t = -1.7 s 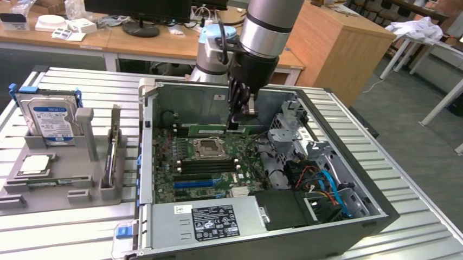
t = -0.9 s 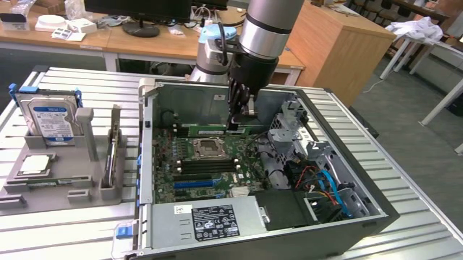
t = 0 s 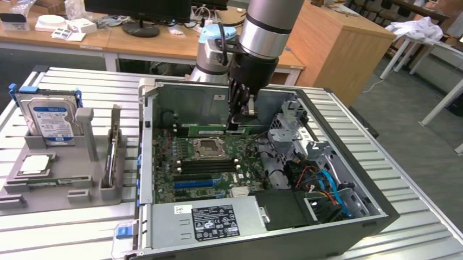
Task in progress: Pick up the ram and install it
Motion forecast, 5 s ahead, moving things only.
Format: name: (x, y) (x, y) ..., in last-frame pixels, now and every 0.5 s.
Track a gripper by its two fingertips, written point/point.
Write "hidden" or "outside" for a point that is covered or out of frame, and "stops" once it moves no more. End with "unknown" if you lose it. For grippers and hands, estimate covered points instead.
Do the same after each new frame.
green RAM stick: (219, 131) (219, 133) (218, 134) (218, 135) (218, 136) (217, 137) (217, 138) (217, 139) stops
black robot gripper: (232, 130)/(233, 128) (232, 131)/(233, 129) (232, 133)/(232, 130) (231, 134)/(232, 132) (231, 135)/(232, 133) (230, 136)/(231, 134) (230, 137)/(231, 135) stops

